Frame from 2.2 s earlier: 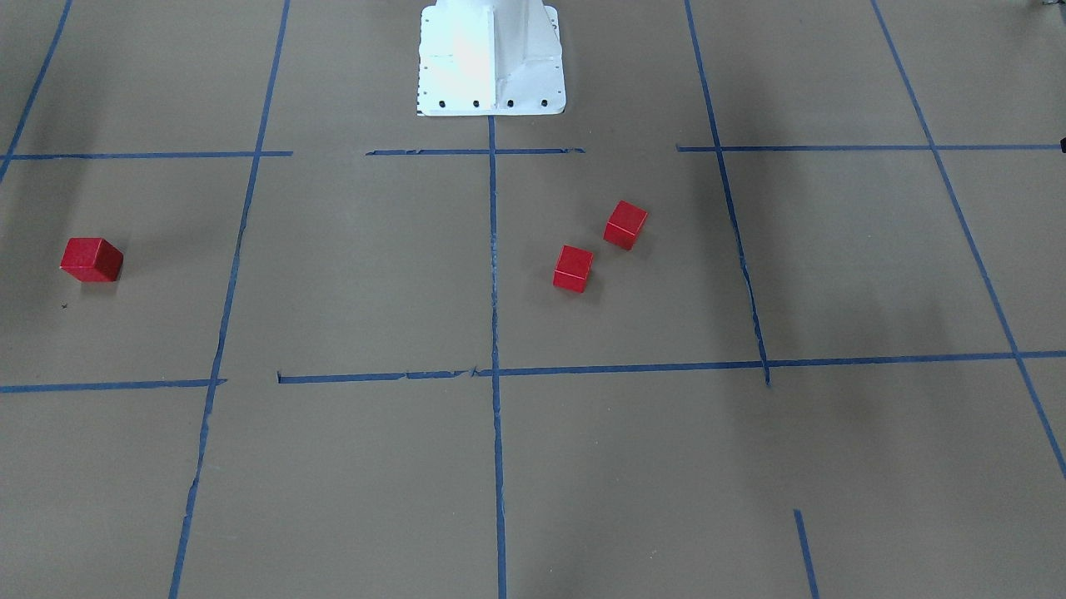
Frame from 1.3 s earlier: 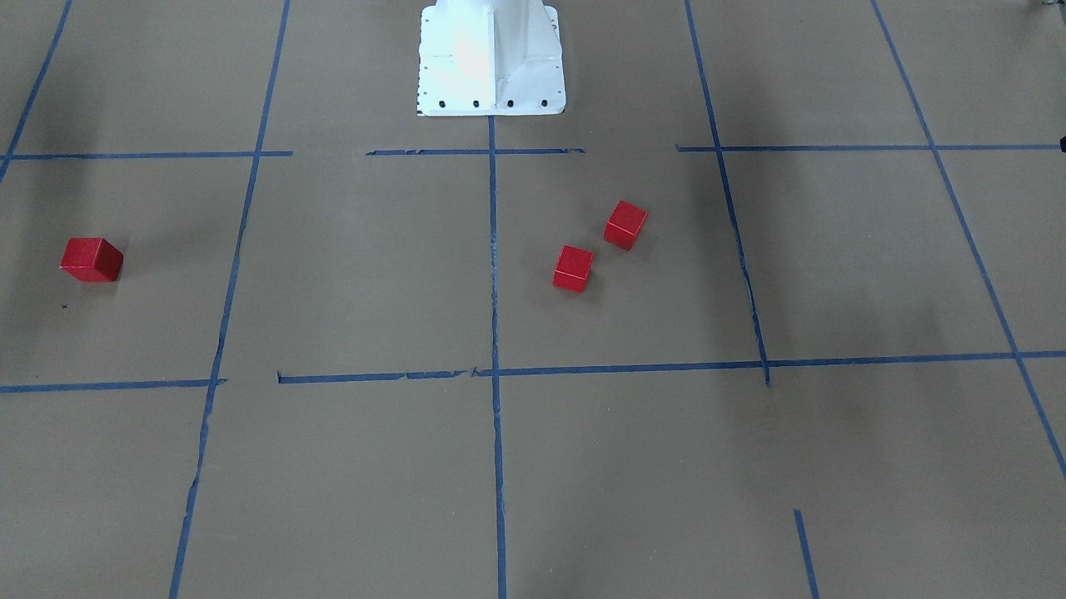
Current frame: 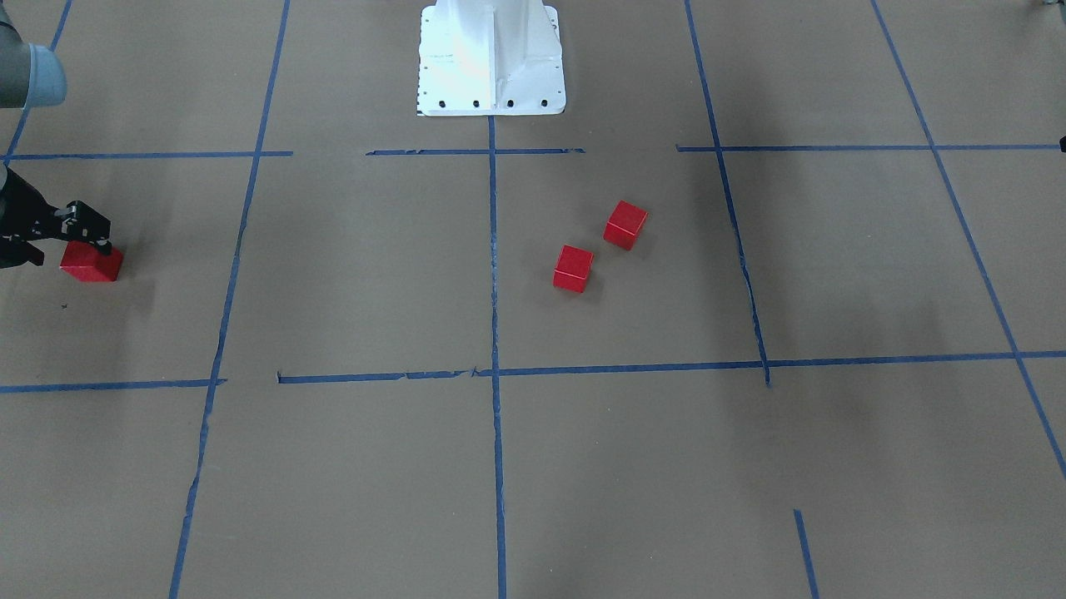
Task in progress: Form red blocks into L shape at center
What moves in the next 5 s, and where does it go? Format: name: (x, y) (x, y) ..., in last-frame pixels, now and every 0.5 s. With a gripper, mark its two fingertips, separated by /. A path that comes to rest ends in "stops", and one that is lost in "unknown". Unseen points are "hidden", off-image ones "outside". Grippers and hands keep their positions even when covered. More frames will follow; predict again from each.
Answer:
red block: (92, 260) (97, 258) (102, 257) (148, 258) (282, 262) (417, 266) (485, 257) (493, 247) stops
robot's right gripper: (109, 253)/(46, 262) (126, 259)/(66, 268) (124, 268)/(88, 273) (151, 268)/(115, 275) (292, 283)/(256, 290) (448, 284)/(414, 285) (512, 267)/(479, 265) (514, 260)/(481, 259) (513, 261)/(481, 259) (515, 261)/(479, 259) (528, 253)/(471, 252)

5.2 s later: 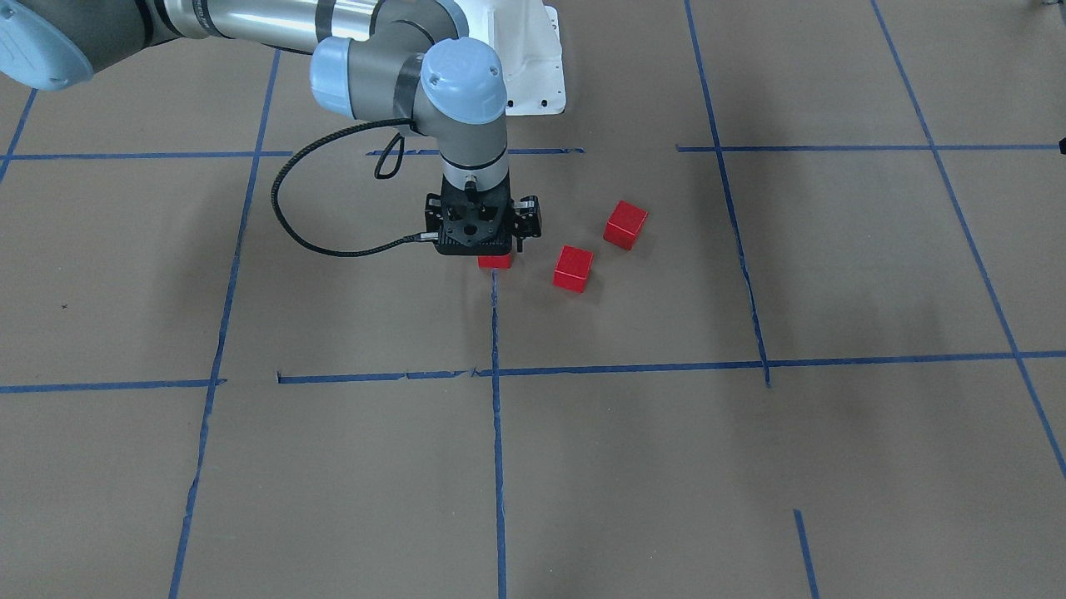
robot's left gripper: outside/(1062, 148) outside outside outside/(1011, 200) (948, 252)/(883, 221) (752, 265)/(691, 236) (641, 262)/(584, 240) (615, 265)/(559, 250) (600, 268)/(545, 257) (591, 271)/(541, 263) (592, 279)/(545, 270)
robot's right gripper: (519, 251)/(459, 250) (405, 296)/(335, 296) (158, 330)/(78, 343) outside outside outside stops

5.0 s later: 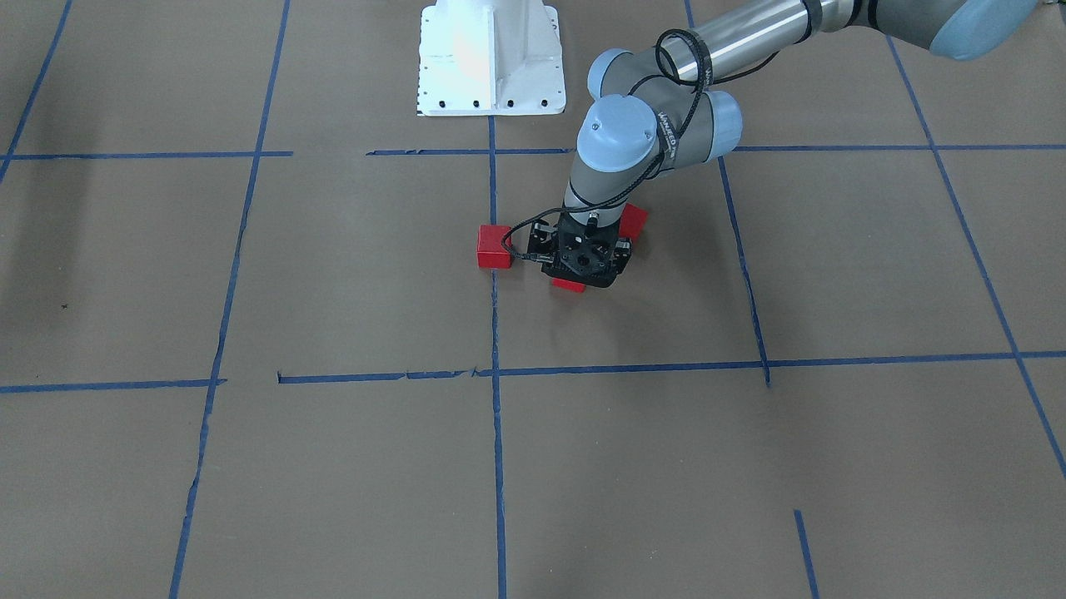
red block: (573, 270) (573, 270) (555, 272) (531, 273) (513, 270) (495, 266) stops
robot's left gripper: (593, 280)/(545, 270) (593, 284)/(551, 275) (579, 282)/(545, 278) (539, 288)/(504, 288) (514, 280)/(480, 281) stops

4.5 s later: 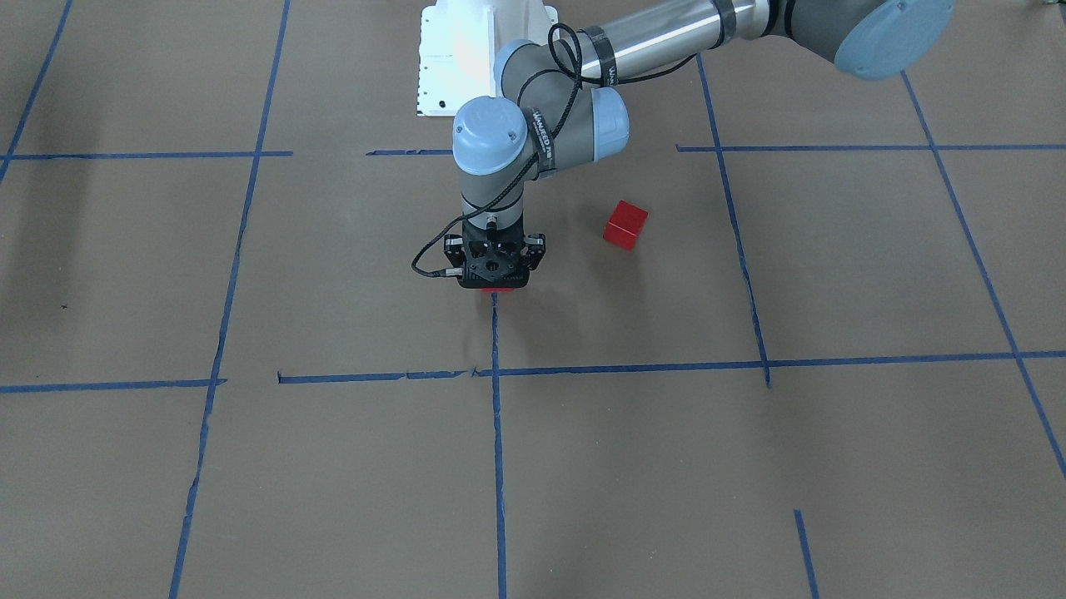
robot's left gripper: (513, 281)/(480, 281) (511, 279)/(478, 279) (510, 278)/(478, 279) (510, 278)/(478, 279) (510, 278)/(477, 278) (510, 278)/(477, 278) (510, 278)/(477, 278) (511, 277)/(475, 278) (511, 276)/(471, 276) (525, 279)/(466, 278) (600, 269)/(540, 259)

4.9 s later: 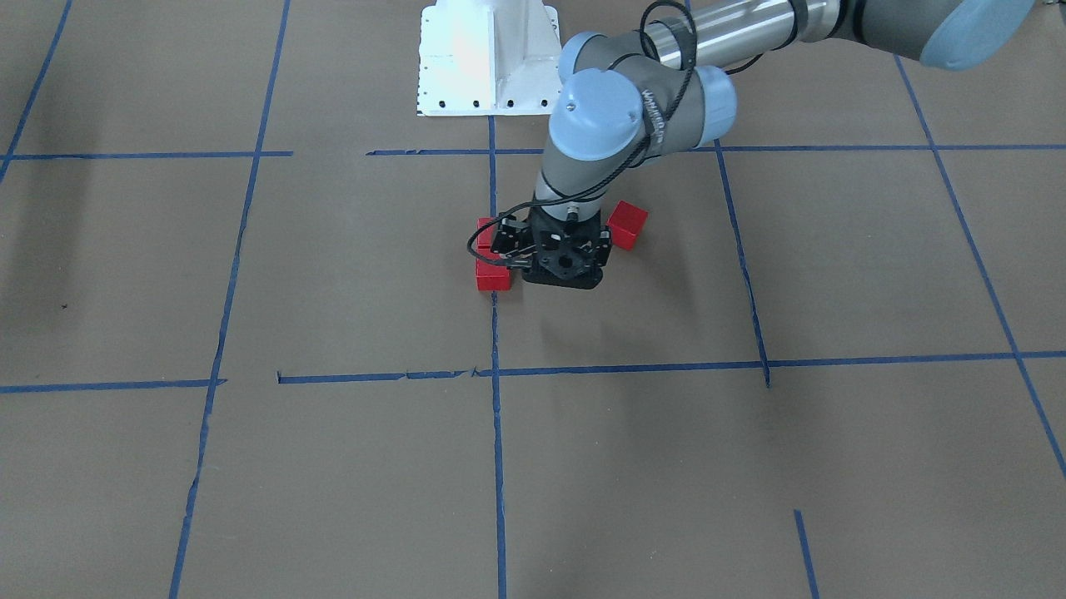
red block: (625, 225) (625, 225) (625, 225) (625, 225) (625, 225) (622, 224) (618, 223) (615, 223) (611, 223) (605, 225) (598, 227)
robot's left gripper: (571, 274)/(511, 267) (650, 253)/(592, 239) (652, 243)/(597, 229) (650, 234)/(597, 221) (643, 227)/(590, 213) (639, 225)/(590, 211) (633, 226)/(592, 214) (631, 228)/(593, 217) (625, 229)/(594, 221) (620, 235)/(587, 231) (626, 232)/(594, 242)

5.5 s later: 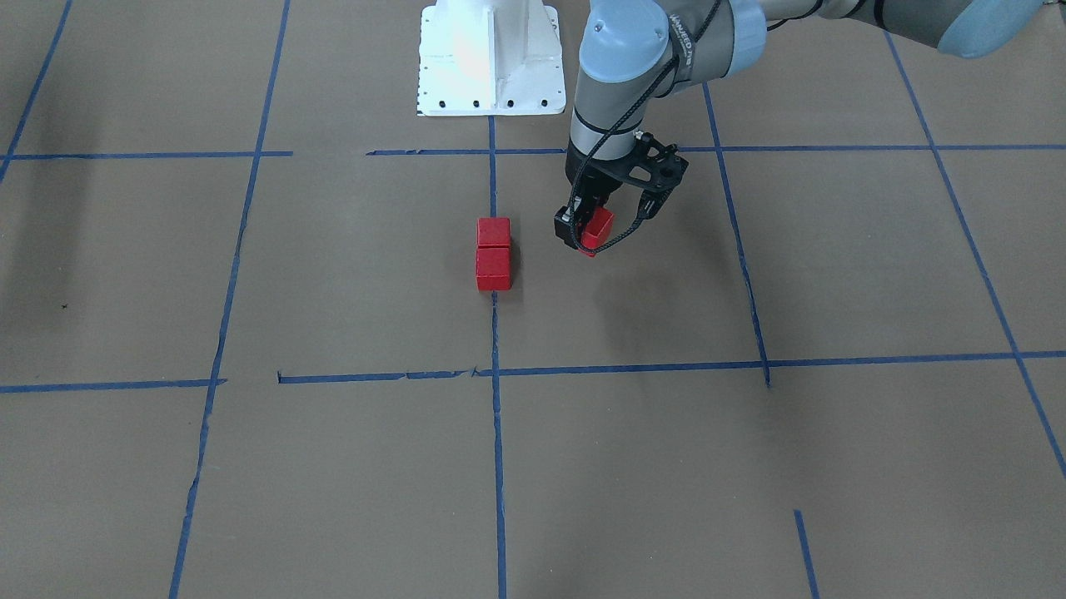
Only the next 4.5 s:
red block: (591, 230) (573, 252) (554, 275) (543, 276) (535, 266) stops
robot's left gripper: (592, 222)/(573, 247) (562, 259)/(564, 289) (546, 282)/(549, 312) (532, 263)/(533, 293) (527, 257)/(527, 286) stops

